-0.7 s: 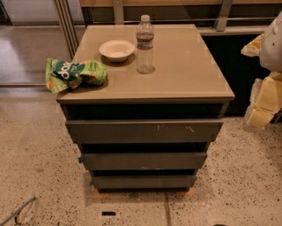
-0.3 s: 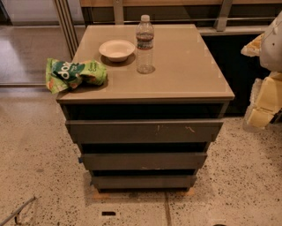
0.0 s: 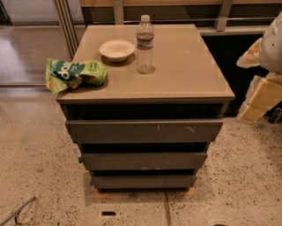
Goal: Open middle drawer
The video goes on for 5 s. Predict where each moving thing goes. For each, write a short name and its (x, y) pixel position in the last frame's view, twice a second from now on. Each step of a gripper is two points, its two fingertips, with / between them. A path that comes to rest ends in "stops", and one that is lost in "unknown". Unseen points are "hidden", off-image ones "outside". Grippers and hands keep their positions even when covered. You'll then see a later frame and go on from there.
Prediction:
robot gripper: (238, 64)/(240, 120) (214, 113)/(216, 131) (202, 138)/(204, 143) (197, 151)/(198, 155) (191, 164)/(192, 168) (179, 175)/(180, 179) (174, 180)/(175, 184) (175, 182)/(176, 186) (176, 169)/(177, 192) (175, 153)/(176, 197) (171, 148)/(171, 192)

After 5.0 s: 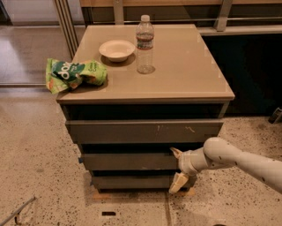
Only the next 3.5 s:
gray drawer: (144, 158) (144, 158) (144, 158) (144, 159) (143, 160) (144, 164) (144, 170) (144, 174)
robot gripper: (171, 148)/(171, 192) (166, 146)/(167, 189) (164, 147)/(166, 188) (163, 149)/(166, 190) (162, 152)/(168, 193) (160, 159)/(170, 200) (160, 171)/(175, 211) (160, 180)/(179, 219)

